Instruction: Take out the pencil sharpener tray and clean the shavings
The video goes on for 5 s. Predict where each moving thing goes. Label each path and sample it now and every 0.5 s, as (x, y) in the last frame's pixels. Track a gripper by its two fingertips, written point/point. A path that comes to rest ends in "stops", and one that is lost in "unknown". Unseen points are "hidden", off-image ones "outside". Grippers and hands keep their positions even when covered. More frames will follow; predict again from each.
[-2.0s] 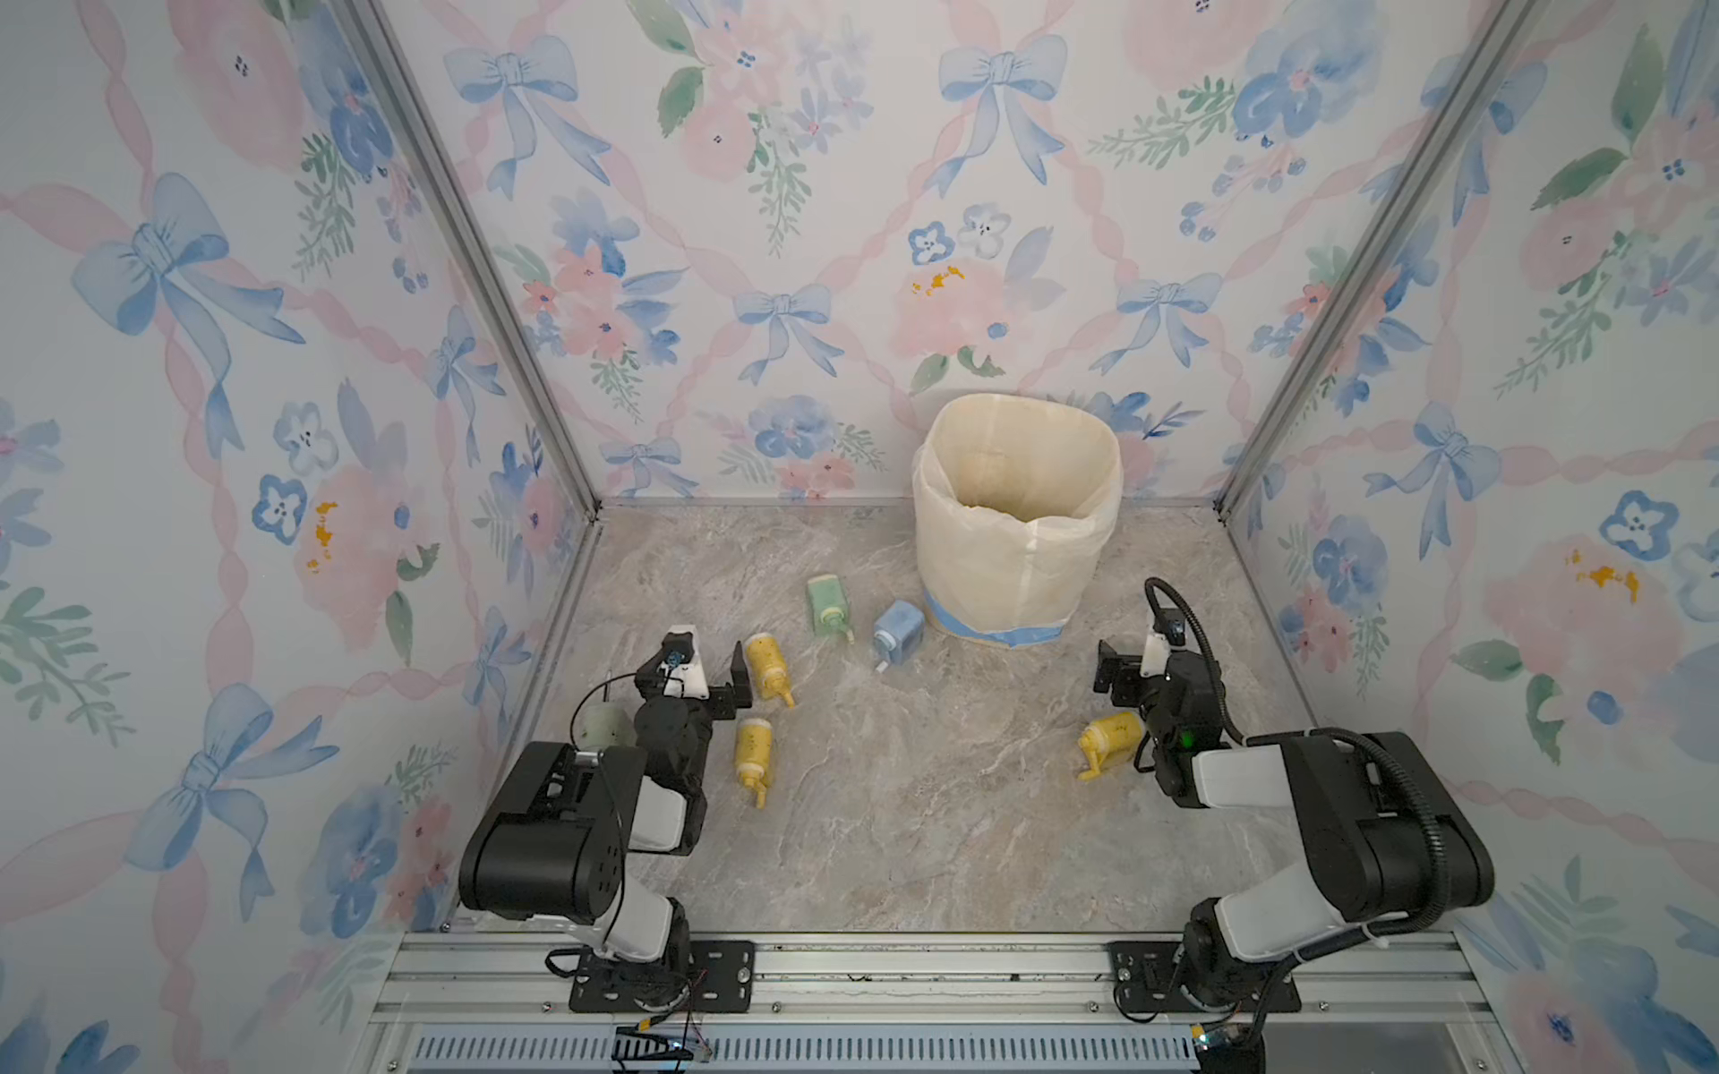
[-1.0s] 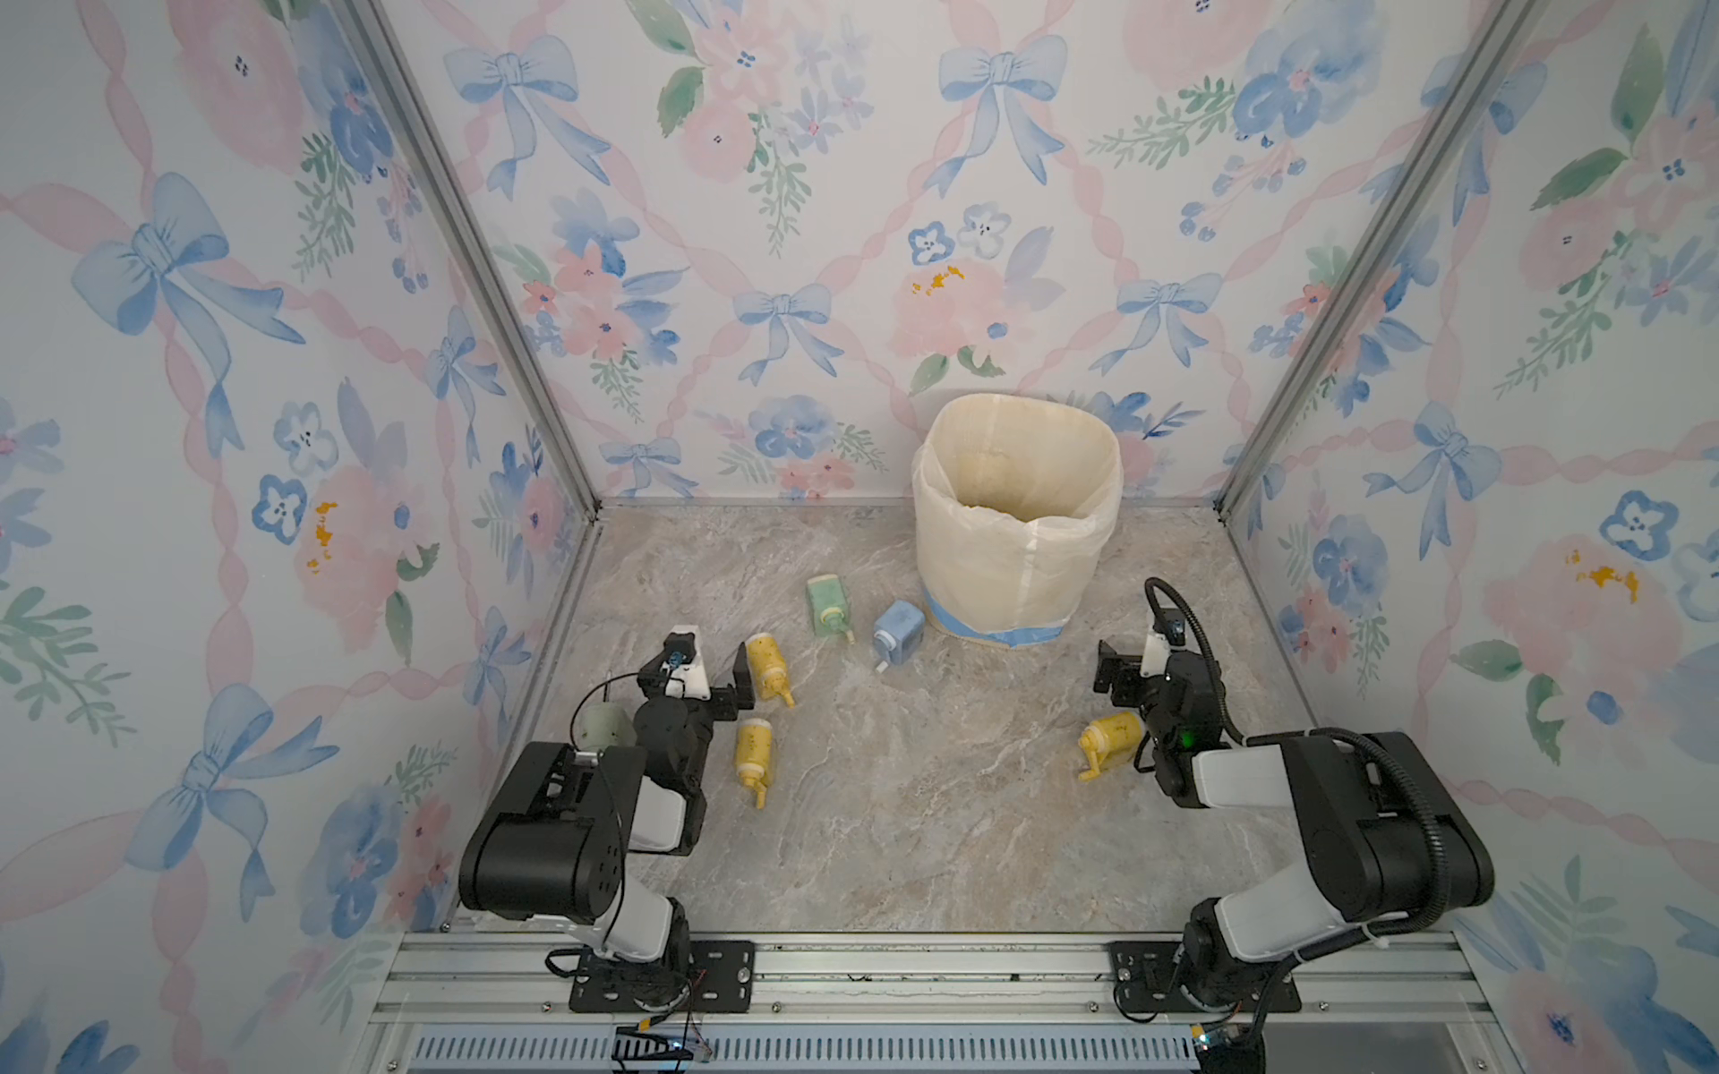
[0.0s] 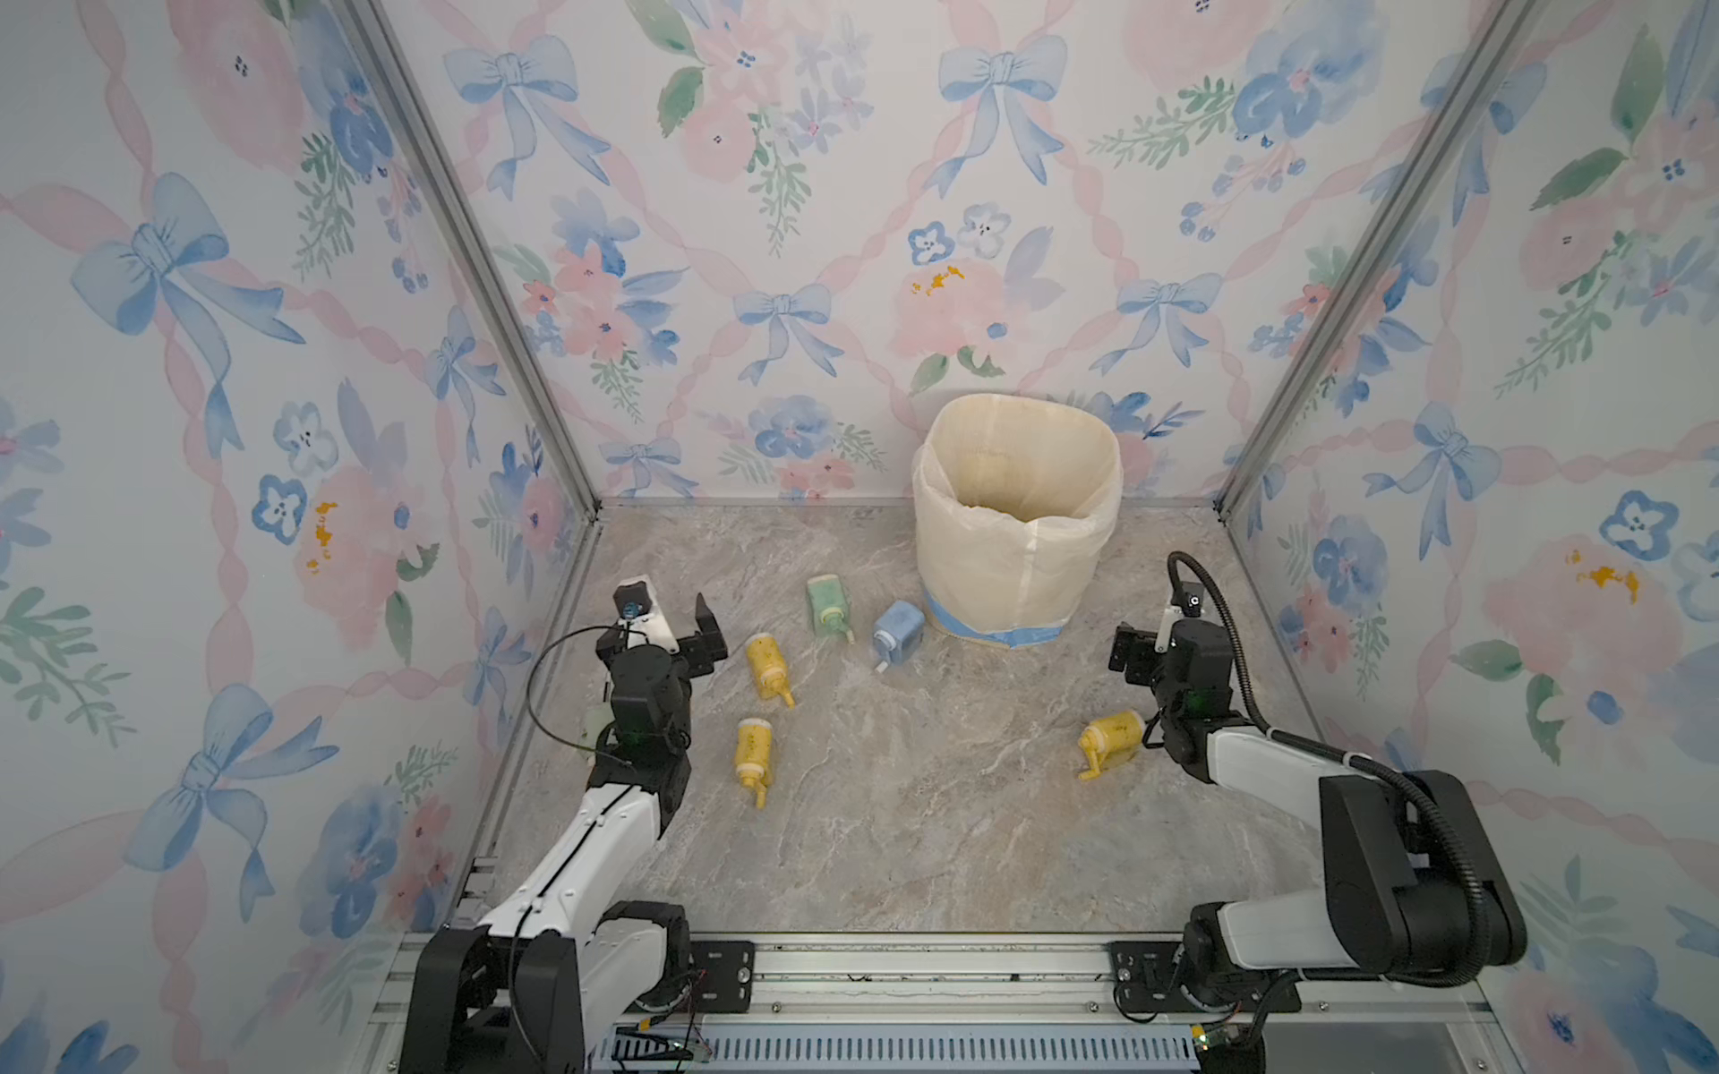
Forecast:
pale green pencil sharpener: (610, 728) hidden hidden hidden hidden hidden hidden hidden hidden (728, 570) (723, 564)
robot's left gripper: (631, 614)/(701, 599) (544, 715)/(612, 674) (565, 734)/(630, 695) (598, 733)/(656, 698) (618, 735)/(656, 713) (656, 687)/(692, 674) (681, 602)/(715, 595) (691, 576)/(747, 568) (698, 602)/(754, 595) (695, 587)/(746, 583) (697, 573)/(746, 569)
robot's right gripper: (1124, 626)/(1193, 635) (1137, 619)/(1208, 631) (1140, 616)/(1210, 631) (1140, 616)/(1210, 631) (1140, 616)/(1210, 631) (1138, 615)/(1207, 631) (1118, 613)/(1188, 625) (1080, 609)/(1152, 610) (1064, 609)/(1135, 605) stops

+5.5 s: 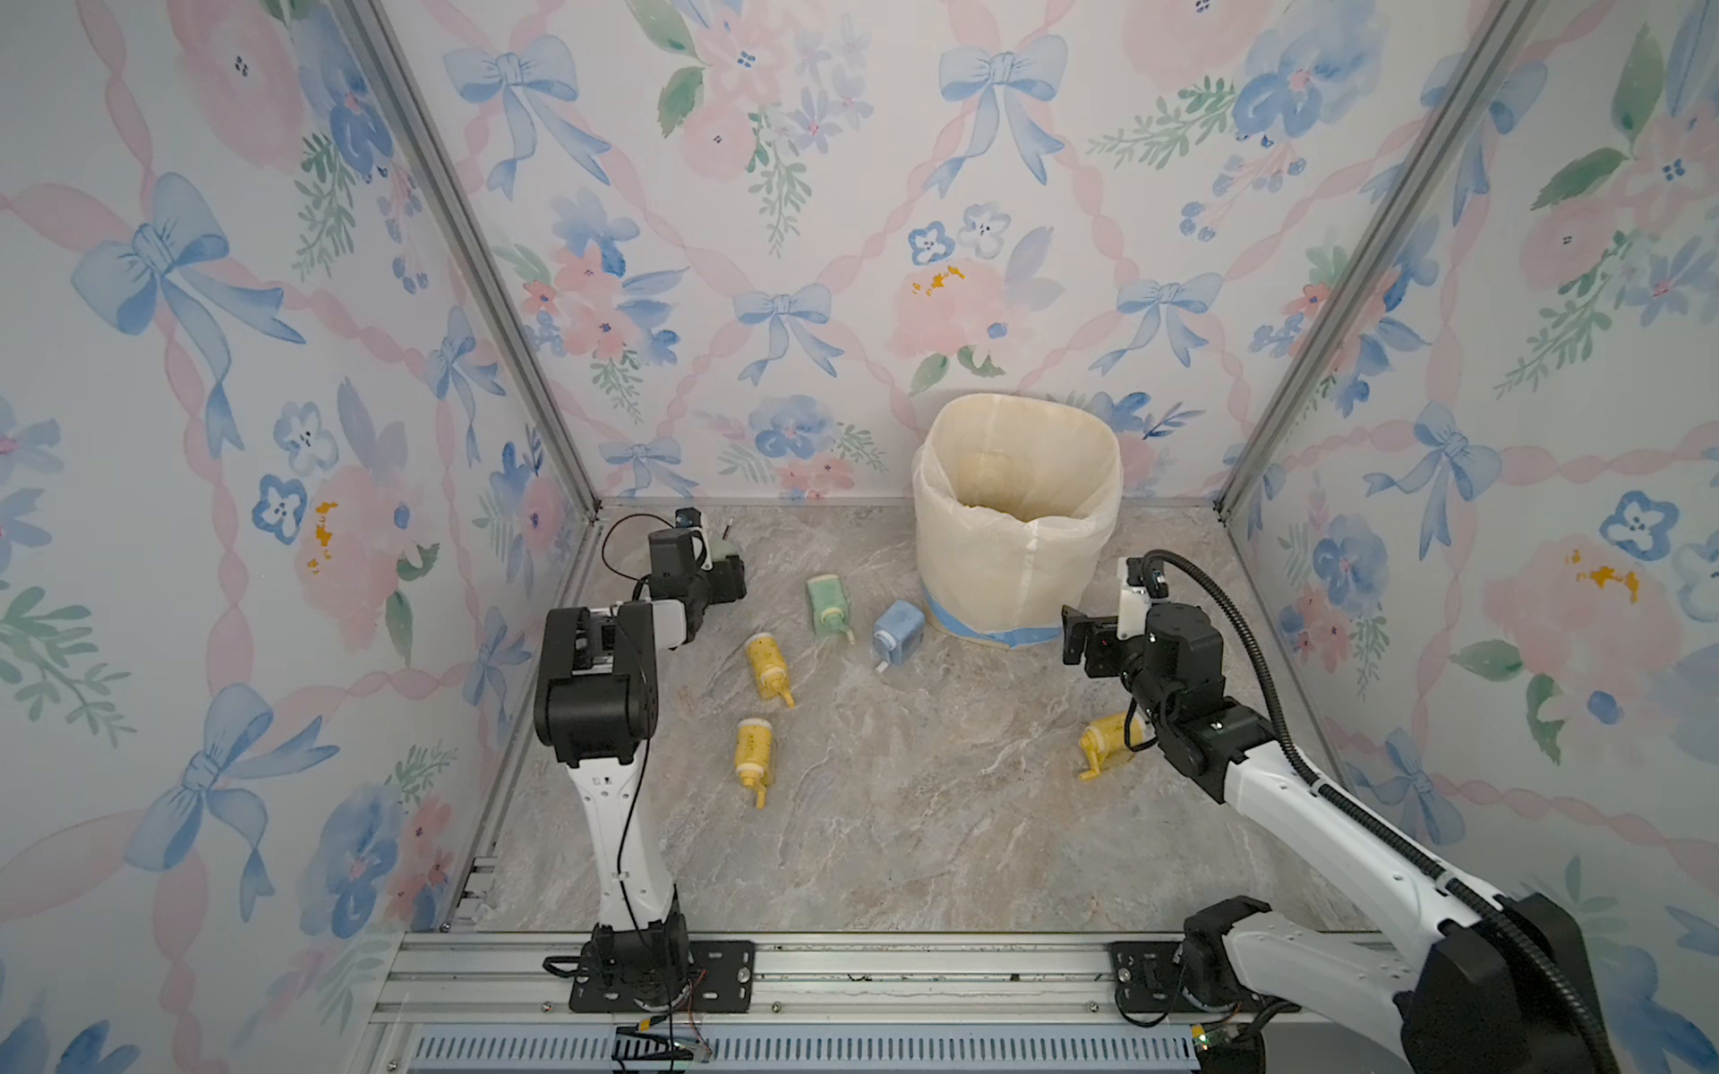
pale green pencil sharpener: (717, 558) (742, 563) (767, 568) (803, 583) (884, 658) (905, 738) (902, 743) (899, 748) (894, 757) stops
robot's left gripper: (703, 571)/(743, 567) (715, 569)/(745, 567) (732, 548)/(763, 545) (796, 590)/(827, 591) (887, 666)/(907, 681) (923, 740)/(922, 771) (926, 758)/(919, 794) (920, 737)/(917, 781) (911, 756)/(909, 797) stops
robot's right gripper: (1064, 610)/(1134, 605) (1065, 609)/(1136, 605) (1033, 622)/(1100, 609) (1014, 622)/(1077, 607) (977, 706)/(1018, 675) (978, 761)/(993, 727) (968, 785)/(979, 733) (955, 790)/(962, 730) (944, 805)/(945, 739) (925, 800)/(928, 744) (929, 791)/(929, 749)

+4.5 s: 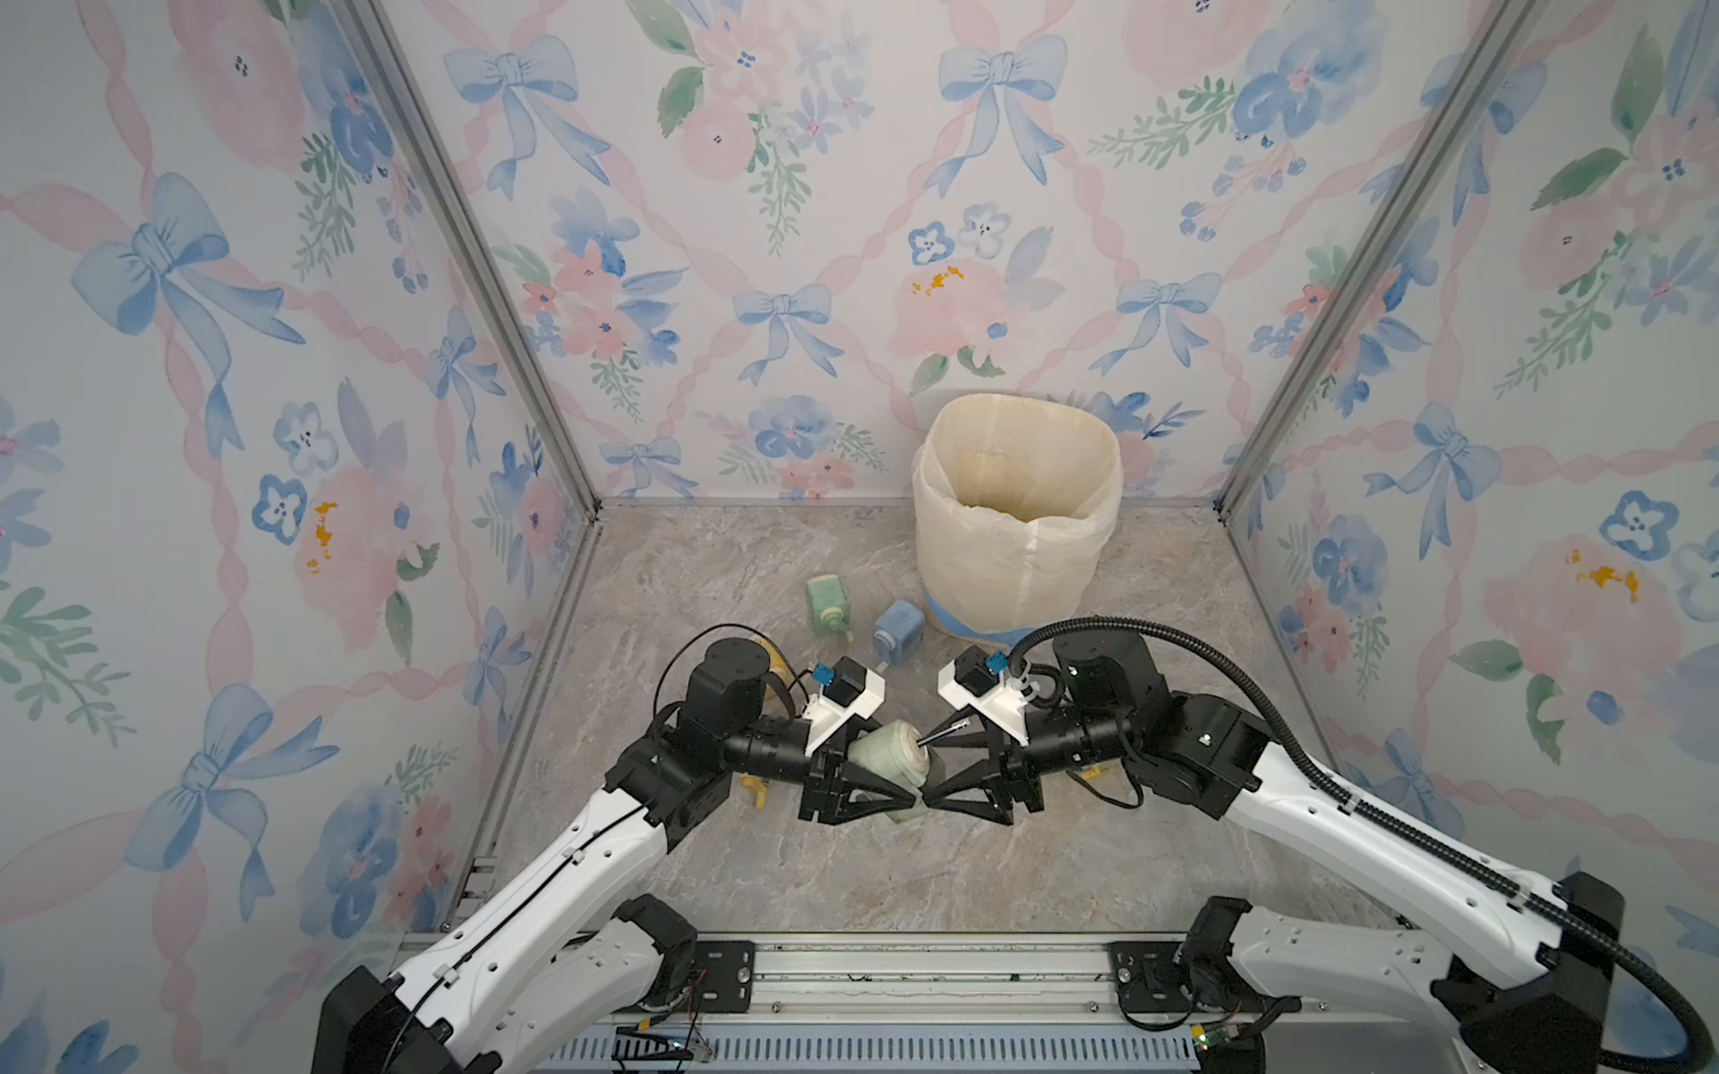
pale green pencil sharpener: (889, 765) (889, 765) (892, 765) (889, 765) (889, 765) (886, 765) (874, 732) (834, 634) (787, 593) hidden hidden
clear grey shavings tray: (919, 779) (919, 779) (921, 779) (919, 779) (919, 779) (943, 771) (961, 757) (953, 738) (927, 703) (918, 636) (908, 569)
robot's left gripper: (911, 756)/(911, 798) (912, 756)/(911, 798) (913, 757)/(911, 799) (913, 757)/(911, 800) (911, 756)/(910, 799) (909, 755)/(907, 801) (895, 730)/(899, 776) (841, 620)/(867, 649) (757, 591)/(794, 600) (677, 590)/(715, 588) (620, 631)/(656, 620)
robot's right gripper: (925, 800)/(928, 744) (929, 791)/(929, 749) (943, 791)/(945, 740) (930, 802)/(934, 741) (930, 796)/(931, 750) (954, 783)/(955, 737) (977, 769)/(980, 725) (960, 754)/(965, 713) (931, 718)/(938, 680) (910, 634)/(923, 603) (916, 574)/(933, 553)

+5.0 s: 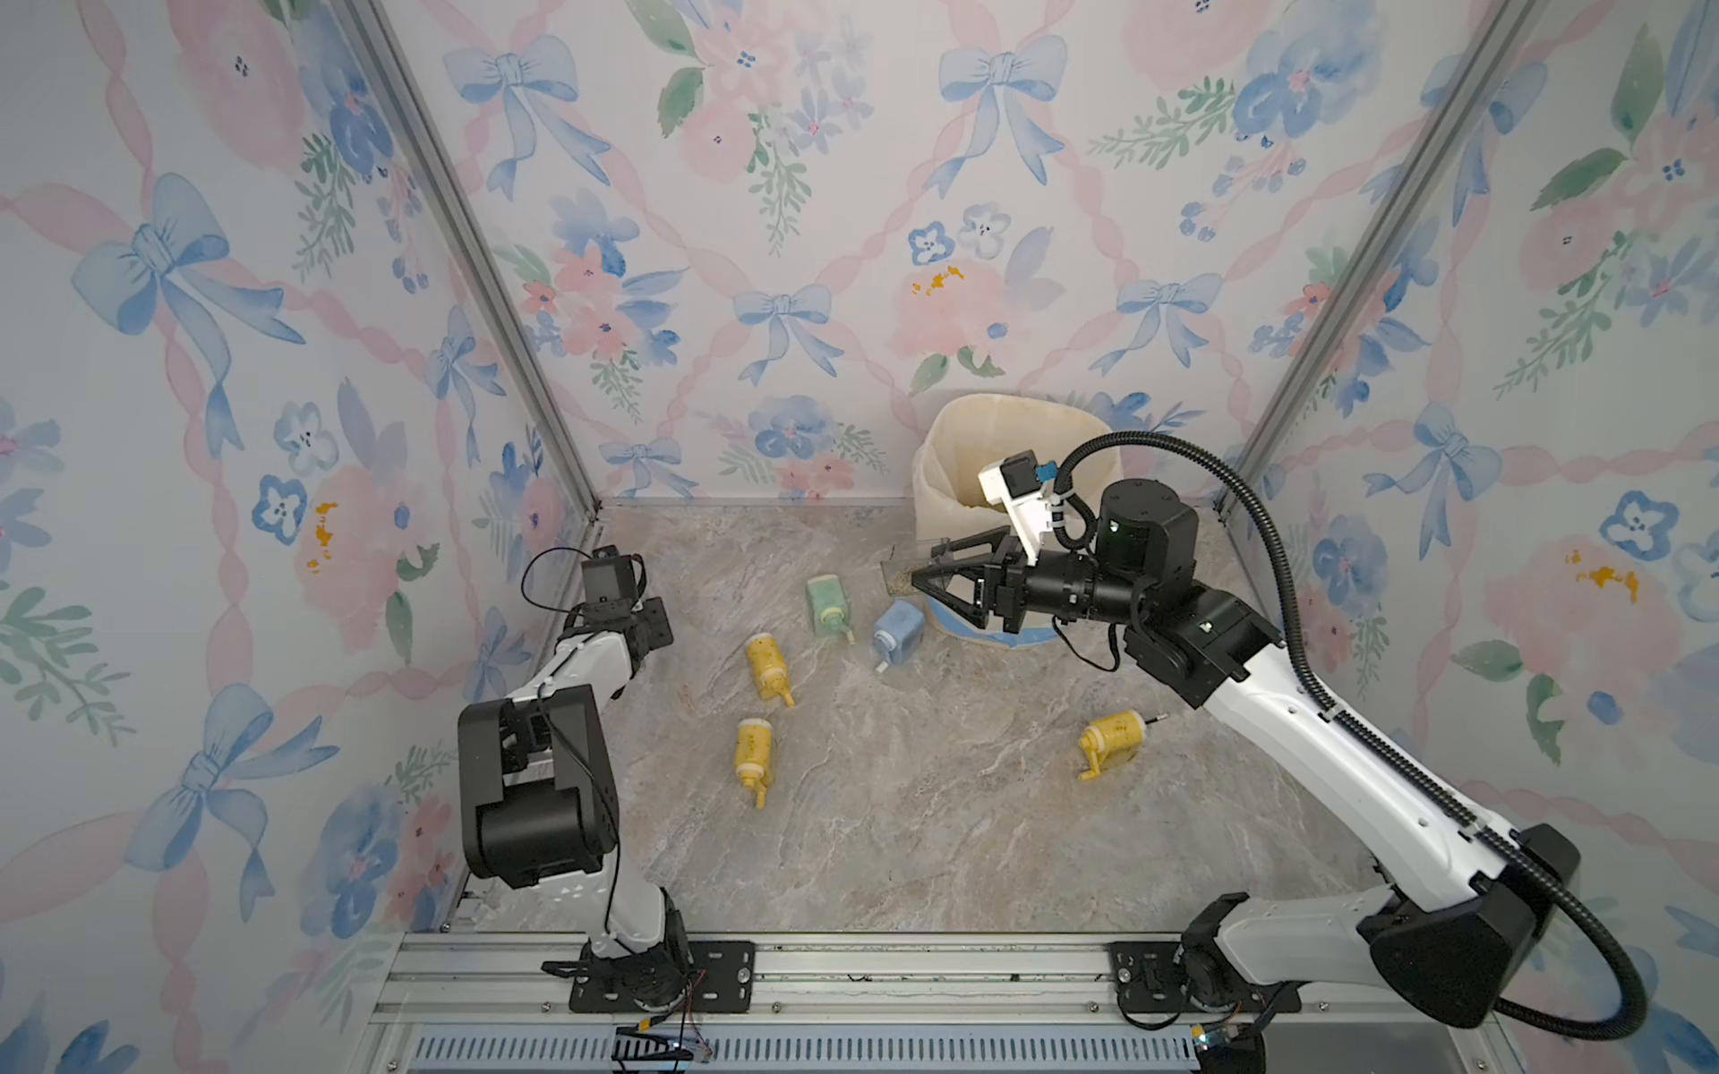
clear grey shavings tray: (908, 569) (918, 542) (928, 516) (939, 492) (953, 468) (976, 435) (991, 410) (994, 393) (1006, 383) (1020, 370) (1046, 342)
robot's left gripper: (620, 631)/(656, 620) (609, 658)/(644, 645) (608, 658)/(642, 645) (601, 661)/(648, 642) (582, 640)/(644, 613) (569, 613)/(633, 583) (574, 608)/(638, 578) (581, 605)/(644, 576) (585, 604)/(647, 575) (600, 599)/(662, 572) (609, 591)/(672, 566)
robot's right gripper: (916, 574)/(933, 553) (923, 536)/(942, 526) (936, 506)/(956, 503) (938, 501)/(958, 501) (956, 460)/(971, 471) (986, 421)/(990, 450) (1008, 405)/(990, 444) (1008, 374)/(973, 407) (1026, 369)/(985, 392) (1043, 372)/(998, 390) (1061, 366)/(1019, 395)

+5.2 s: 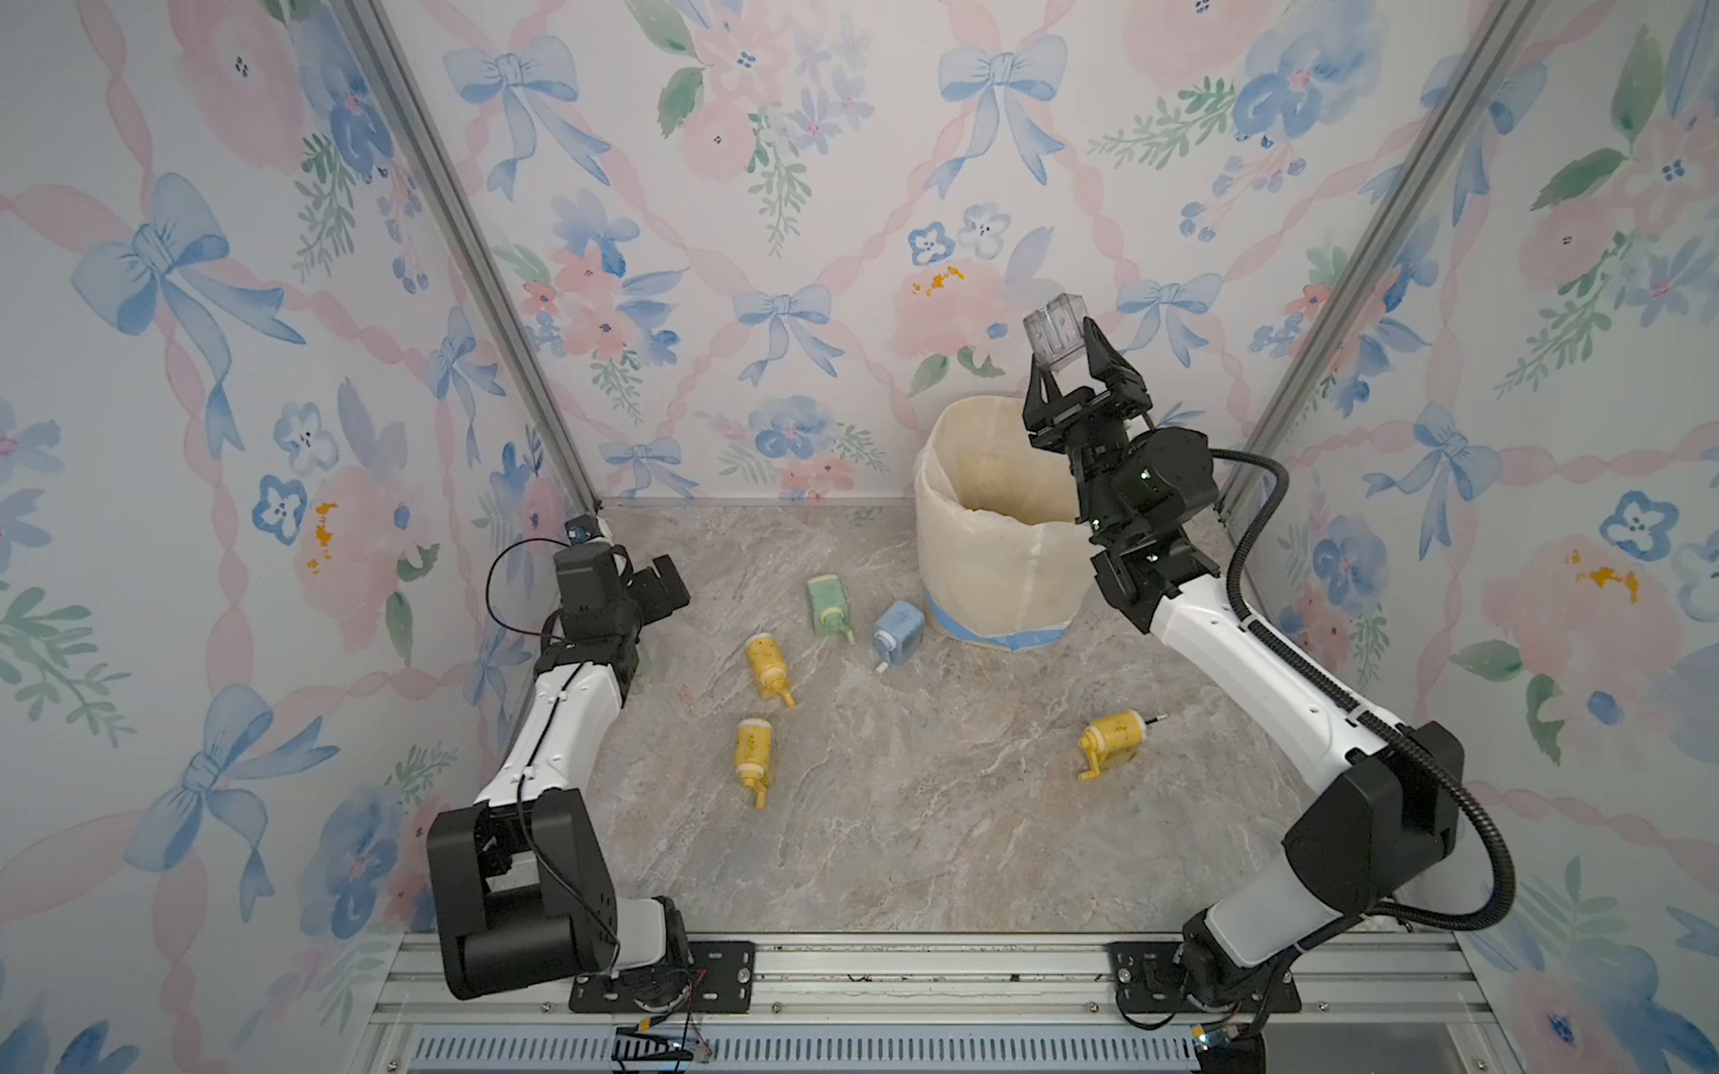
clear grey shavings tray: (1056, 330) (962, 424) (999, 428) (1037, 432) (1031, 473) (1005, 545) (972, 646) (966, 699) (950, 739) (907, 751) (866, 748)
robot's left gripper: (609, 591)/(672, 567) (639, 581)/(704, 562) (653, 576)/(722, 559) (658, 582)/(727, 567) (655, 590)/(719, 568) (624, 596)/(687, 566) (633, 611)/(688, 576) (625, 625)/(680, 588) (685, 648)/(748, 621) (716, 708)/(781, 686) (715, 736)/(779, 714)
robot's right gripper: (1083, 323)/(1037, 354) (986, 409)/(955, 445) (1006, 418)/(982, 455) (1044, 419)/(1046, 448) (1028, 473)/(1057, 477) (988, 551)/(1032, 534) (956, 657)/(998, 635) (942, 711)/(981, 692) (938, 748)/(976, 731) (890, 778)/(925, 760) (848, 757)/(883, 741)

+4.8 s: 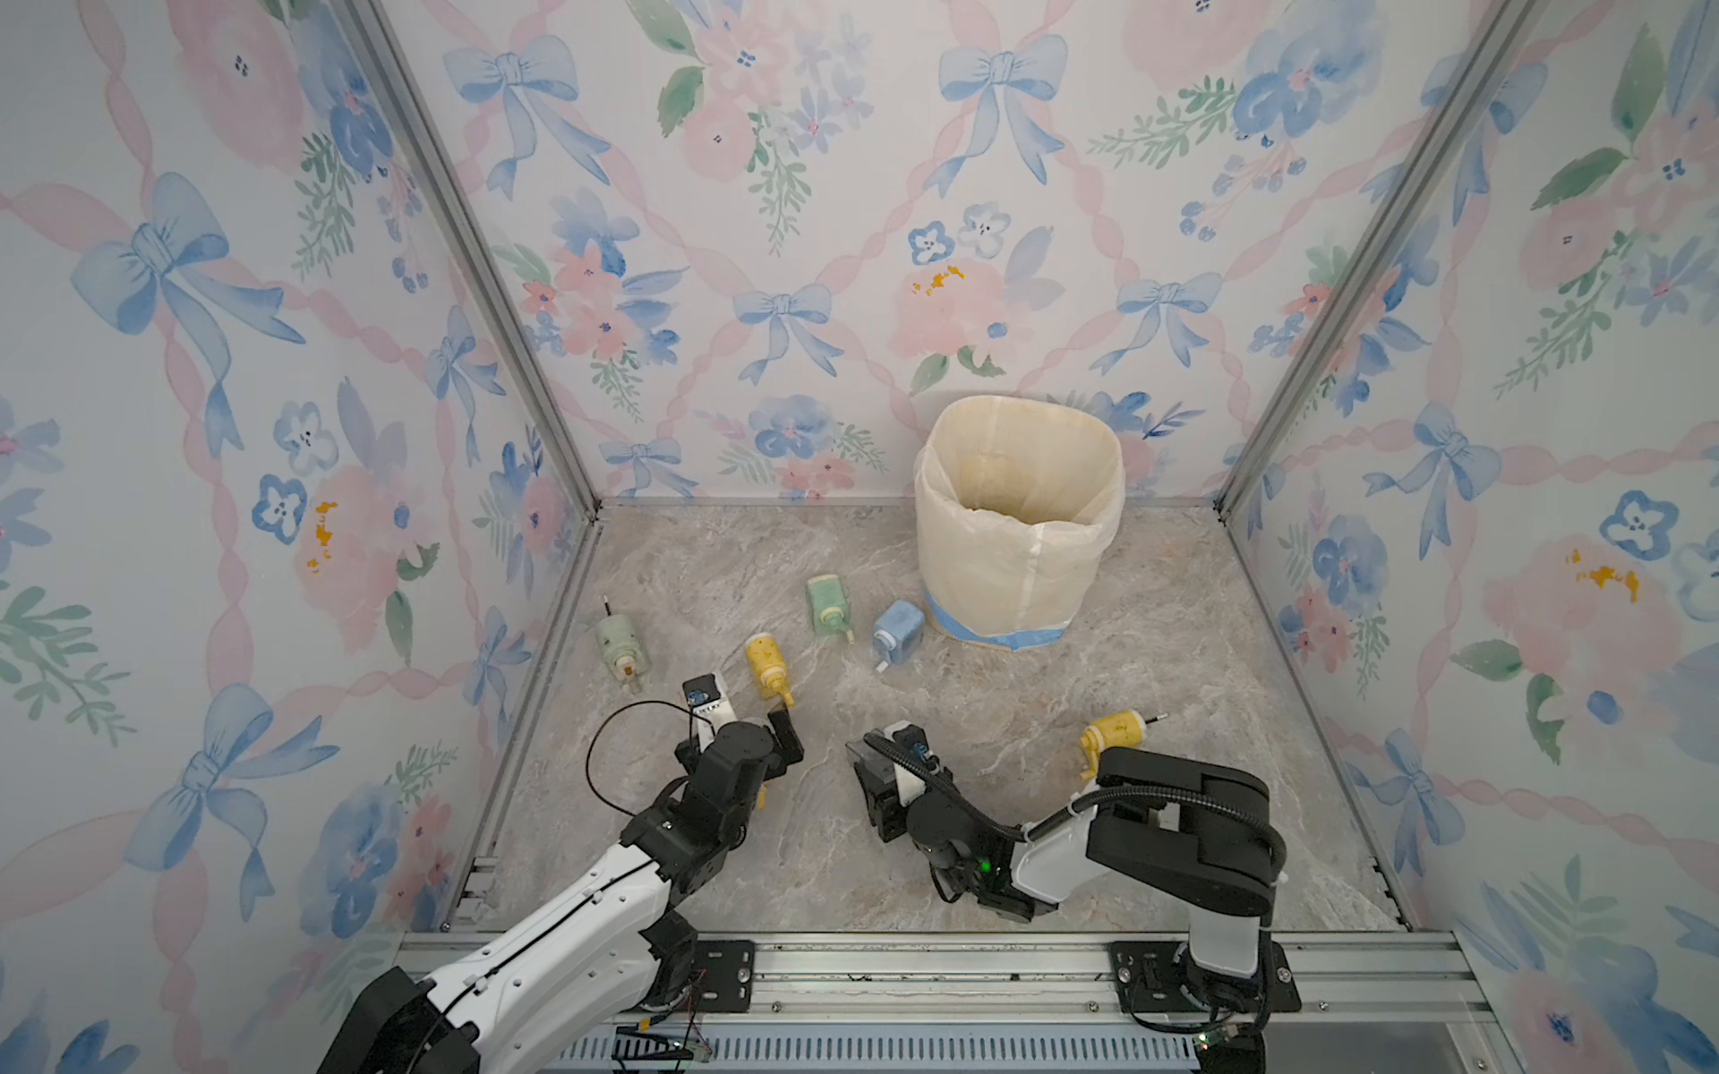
clear grey shavings tray: (878, 754) (849, 738) (843, 736) (849, 743) (855, 746) (862, 744) (865, 744) (865, 744) hidden hidden hidden
yellow pencil sharpener: (755, 757) (755, 757) (755, 757) (755, 757) (755, 757) (755, 757) (755, 754) (763, 744) (834, 717) (895, 700) (911, 722)
robot's left gripper: (718, 728)/(783, 707) (715, 741)/(779, 718) (723, 758)/(787, 737) (723, 766)/(785, 743) (719, 780)/(781, 755) (721, 780)/(780, 758) (737, 766)/(779, 753) (756, 755)/(787, 748) (808, 729)/(839, 729) (909, 707)/(936, 717) (942, 737)/(956, 760)
robot's right gripper: (858, 766)/(893, 749) (830, 744)/(864, 729) (826, 739)/(860, 725) (827, 754)/(862, 737) (832, 766)/(880, 742) (860, 757)/(910, 736) (889, 729)/(940, 713) (901, 717)/(953, 703) (929, 686)/(972, 669) (933, 717)/(957, 688) (986, 731)/(998, 707)

